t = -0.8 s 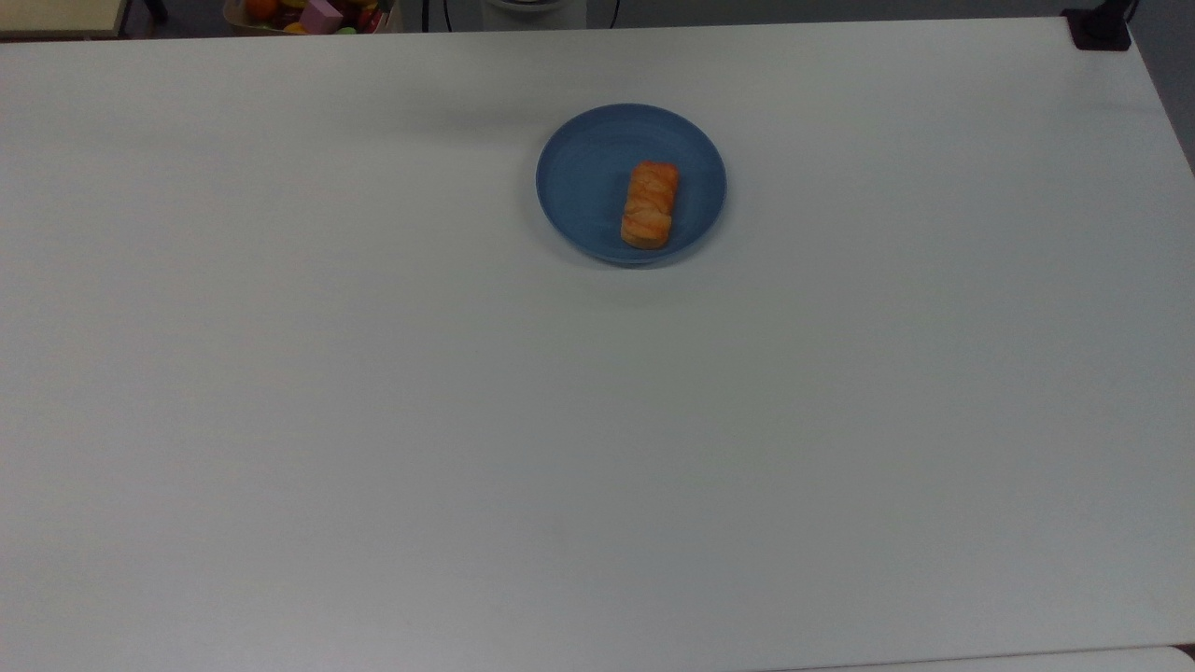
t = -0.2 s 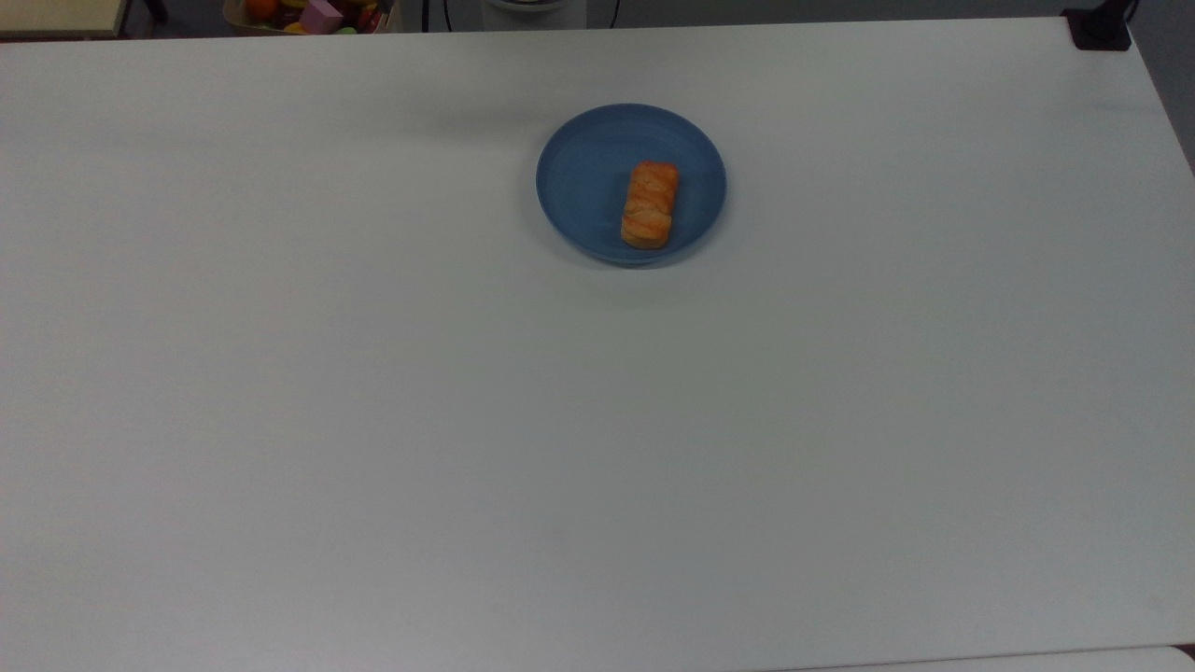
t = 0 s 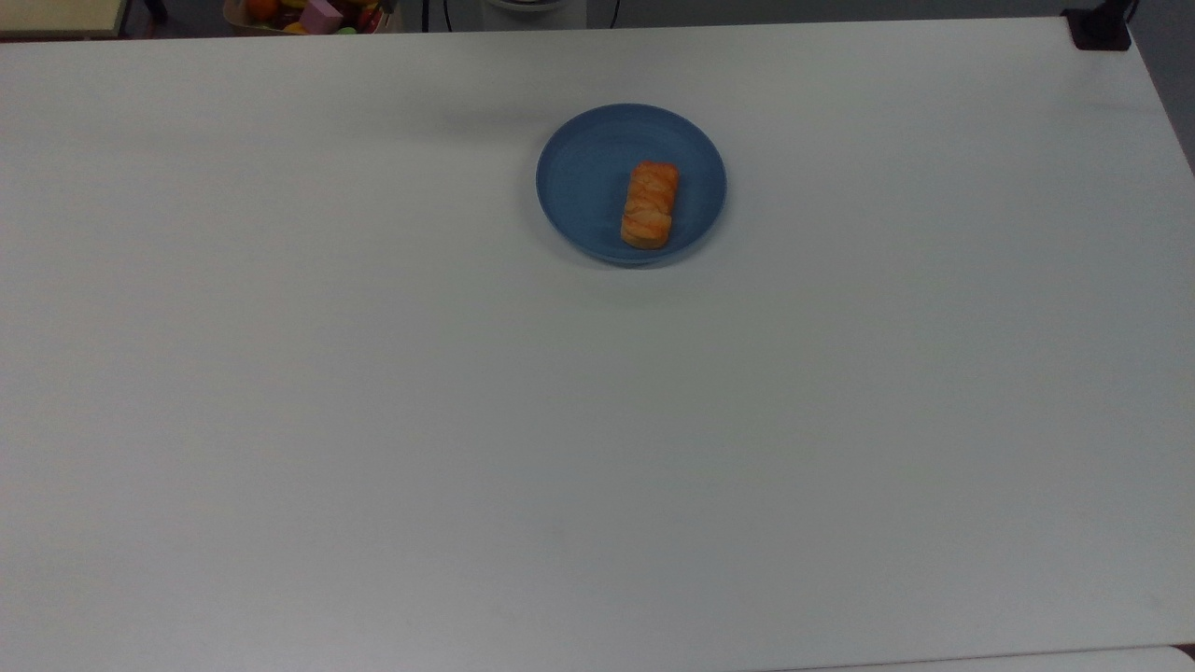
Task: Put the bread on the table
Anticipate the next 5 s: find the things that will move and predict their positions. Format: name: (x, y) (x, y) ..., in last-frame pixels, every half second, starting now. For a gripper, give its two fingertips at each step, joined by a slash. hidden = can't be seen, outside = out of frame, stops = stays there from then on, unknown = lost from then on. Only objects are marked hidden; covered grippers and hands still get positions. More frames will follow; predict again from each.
golden bread roll: (650, 203) (650, 203) (650, 203) (650, 203) (657, 201) (657, 200) (648, 187) (610, 122) (452, 47) (297, 77) (224, 137)
black two-finger gripper: outside (499, 19)/(605, 19) (504, 54)/(608, 58) (560, 173)/(649, 184) (591, 192)/(674, 207) (618, 204)/(680, 217) (624, 193)/(667, 203) (587, 126)/(630, 135) (426, 47)/(470, 57) (264, 80)/(309, 92) (193, 143)/(235, 155)

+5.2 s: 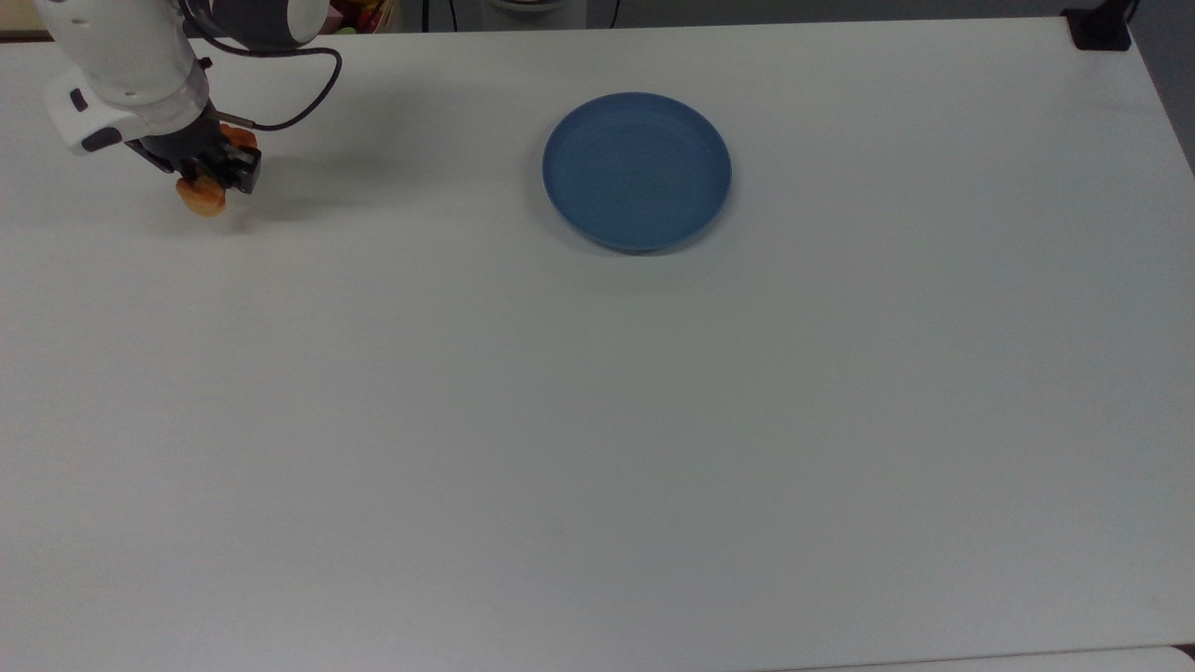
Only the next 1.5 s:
black two-finger gripper: (190, 177)/(232, 189) (194, 181)/(237, 193) (194, 188)/(258, 205) (179, 185)/(260, 203)

